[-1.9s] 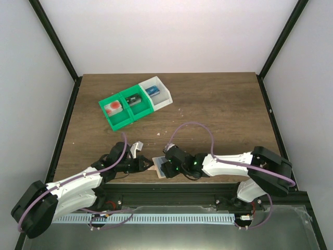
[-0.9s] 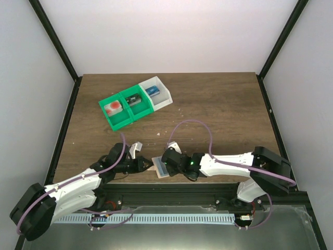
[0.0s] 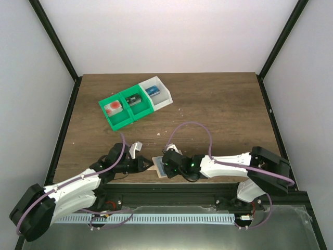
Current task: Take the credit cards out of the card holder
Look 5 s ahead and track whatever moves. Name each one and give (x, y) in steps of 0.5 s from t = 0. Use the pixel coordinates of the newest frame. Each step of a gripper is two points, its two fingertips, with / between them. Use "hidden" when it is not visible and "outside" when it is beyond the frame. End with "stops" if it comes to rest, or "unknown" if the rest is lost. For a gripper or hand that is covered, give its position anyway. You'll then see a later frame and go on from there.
robot's left gripper: (153, 164)/(153, 164) (149, 164)/(149, 164) (147, 156)/(151, 155) (157, 161)/(158, 161) (164, 162)/(164, 161) (168, 160)/(168, 160) (163, 161)/(165, 161) (162, 162)/(166, 161) (163, 163)/(165, 162) (165, 162)/(167, 162) (166, 161)/(166, 161)
robot's right gripper: (166, 166)/(168, 165) (170, 166)/(170, 166) (172, 166)/(172, 166) (169, 165)/(172, 165) (172, 165)/(177, 164) (172, 161)/(178, 160) (173, 163)/(176, 162) (176, 167)/(178, 167) stops

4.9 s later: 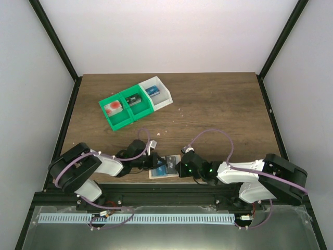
black credit card: (171, 165) (167, 165) (159, 155) (156, 151) (158, 155) (162, 160) (160, 168) (160, 170) (157, 163) (138, 129) (126, 103)
robot's left gripper: (166, 162)/(166, 162) (162, 161)/(162, 161) (153, 155)/(153, 155) (149, 149)/(149, 149) (151, 154)/(151, 154) (148, 155)/(150, 156) (150, 164)/(152, 166) (151, 169)/(151, 169) (150, 161)/(150, 161) (132, 127)/(132, 127) (123, 101)/(123, 101)
robot's right gripper: (175, 167)/(178, 167) (176, 167)/(178, 167) (173, 166)/(177, 165) (163, 161)/(169, 161) (164, 161)/(165, 161) (169, 165)/(169, 165) (167, 172)/(167, 172) (167, 175)/(167, 175) (171, 172)/(173, 165) (176, 166)/(181, 157) (176, 168)/(181, 159)

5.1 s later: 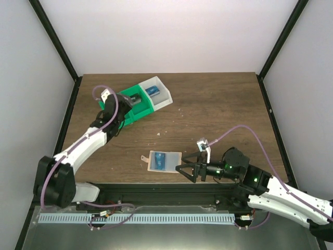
black credit card: (125, 101) hidden hidden hidden hidden hidden hidden hidden hidden (133, 98) (133, 98)
robot's left gripper: (123, 100)/(123, 100) (129, 96)/(129, 96) (130, 93)/(130, 93) (130, 94)/(130, 94) (129, 92)/(130, 92) (130, 91)/(130, 91) (129, 92)/(129, 92) (124, 91)/(132, 84) (125, 98)/(137, 92) (145, 130)/(155, 130) (146, 156)/(153, 153)
robot's right gripper: (176, 168)/(181, 159) (177, 169)/(183, 160) (177, 168)/(183, 159) (174, 168)/(182, 159) (174, 167)/(181, 159) (174, 167)/(182, 159) (175, 166)/(183, 158) (176, 166)/(184, 159) (175, 162)/(187, 159) (174, 159)/(184, 158) (167, 161)/(171, 161)

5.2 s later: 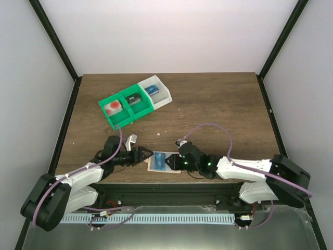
robot's left gripper: (147, 156)/(153, 153) (148, 157)/(153, 152) (150, 155)/(155, 151) (151, 157)/(157, 152) (152, 159)/(158, 154) (158, 159)/(160, 158) (155, 155)/(158, 153) (150, 158)/(156, 155) (152, 160)/(157, 158) (155, 159)/(157, 158) (156, 159)/(156, 159)

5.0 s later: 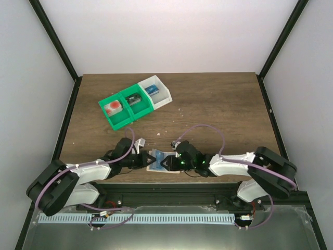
blue credit card: (159, 160) (157, 159) (158, 159) (161, 158) (165, 160) stops
robot's left gripper: (156, 159)/(156, 159) (153, 158)/(154, 158) (154, 157)/(158, 156) (159, 160)/(162, 158) (158, 160)/(162, 158) (156, 161)/(161, 159) (156, 162)/(161, 160) stops
robot's right gripper: (161, 163)/(166, 163) (169, 162)/(174, 162) (168, 162)/(173, 162) (170, 159)/(174, 160) (171, 158)/(175, 158) (168, 161)/(173, 161) stops

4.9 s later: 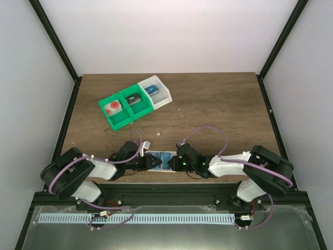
blue credit card: (166, 161) (165, 161) (164, 161) (162, 161) (155, 155) (155, 152) (158, 150) (163, 156) (163, 157) (164, 154) (167, 145)
robot's left gripper: (160, 162)/(162, 161) (161, 163)/(162, 162) (161, 163)/(161, 163) (159, 163)/(159, 163) (153, 159)/(153, 159) (151, 155)/(151, 155) (155, 155)/(155, 155) (158, 160)/(158, 160) (158, 161)/(158, 161) (156, 157)/(157, 158) (149, 147)/(150, 143)
robot's right gripper: (168, 163)/(171, 163) (168, 163)/(170, 163) (168, 163)/(170, 163) (168, 163)/(170, 163) (168, 163)/(170, 163) (165, 159)/(169, 158) (165, 145)/(170, 143) (165, 154)/(172, 153) (166, 155)/(167, 155) (167, 154)/(167, 154) (170, 147)/(170, 147)

